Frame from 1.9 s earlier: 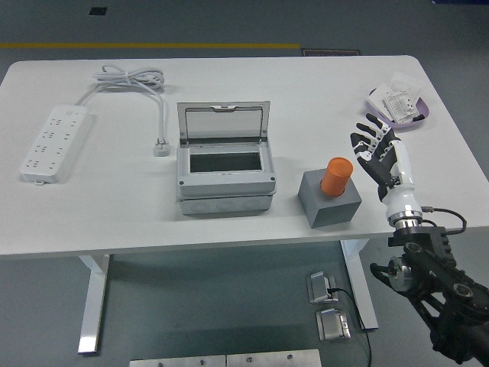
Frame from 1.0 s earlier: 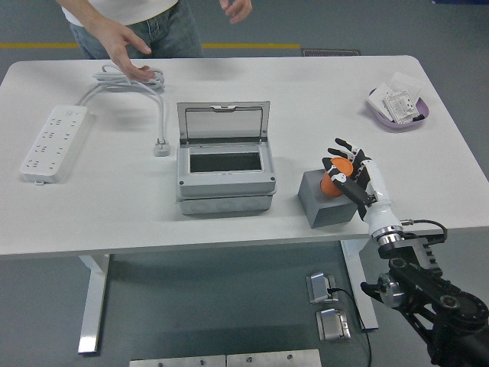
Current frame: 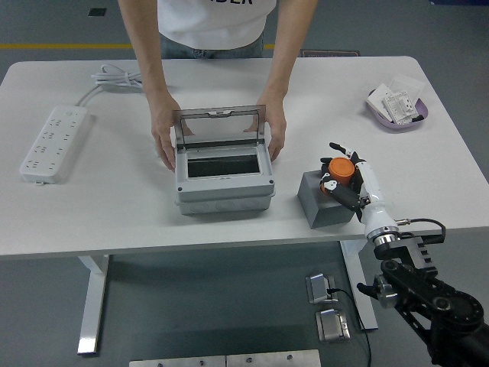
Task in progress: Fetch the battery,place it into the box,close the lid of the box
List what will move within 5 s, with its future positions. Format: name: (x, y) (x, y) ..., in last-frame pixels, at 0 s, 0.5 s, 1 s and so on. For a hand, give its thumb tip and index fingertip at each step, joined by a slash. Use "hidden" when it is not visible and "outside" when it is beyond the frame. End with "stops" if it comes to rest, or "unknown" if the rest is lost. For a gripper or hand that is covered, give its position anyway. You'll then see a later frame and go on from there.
orange cylindrical battery: (337, 177) (337, 173) (330, 159) (285, 141) (246, 136) (233, 144) (234, 146) (228, 163) (222, 167) stops
robot hand: (323, 180)/(330, 144) (322, 165)/(325, 141) (311, 146)/(311, 130) (261, 141)/(254, 127) (230, 144)/(218, 127) (219, 151)/(208, 138) (219, 153)/(209, 140) (196, 152)/(199, 119) (199, 122)/(205, 91) (182, 97)/(186, 71) (216, 87)/(222, 69)

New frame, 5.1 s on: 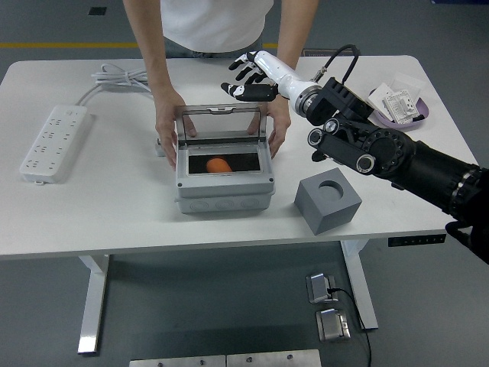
transparent box lid: (222, 123) (222, 123) (222, 128) (224, 151) (228, 159) stops
robot hand: (222, 86)/(229, 68) (215, 105)/(223, 87) (217, 125)/(222, 107) (210, 152)/(213, 133) (224, 152)/(227, 133) (273, 121)/(278, 102) (384, 107)/(386, 86) (413, 95)/(404, 86) (393, 85)/(384, 75) (391, 81)/(381, 69) (390, 76)/(380, 65)
human hand on the left: (195, 135)/(176, 165) (195, 135)/(176, 165) (194, 135)/(176, 165) (194, 135)/(176, 165) (194, 135)/(176, 165) (60, 9)/(58, 24) outside outside outside outside outside
human hand on the right: (250, 132)/(271, 156) (250, 132)/(271, 156) (250, 131)/(271, 156) (253, 128)/(274, 150) (254, 127)/(275, 147) (144, 42)/(150, 52) outside outside outside outside outside

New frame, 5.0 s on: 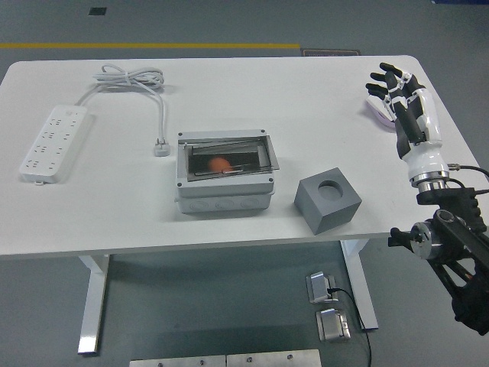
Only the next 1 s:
robot hand: (390, 76)/(380, 65) (390, 73)/(381, 63) (371, 66)/(361, 55)

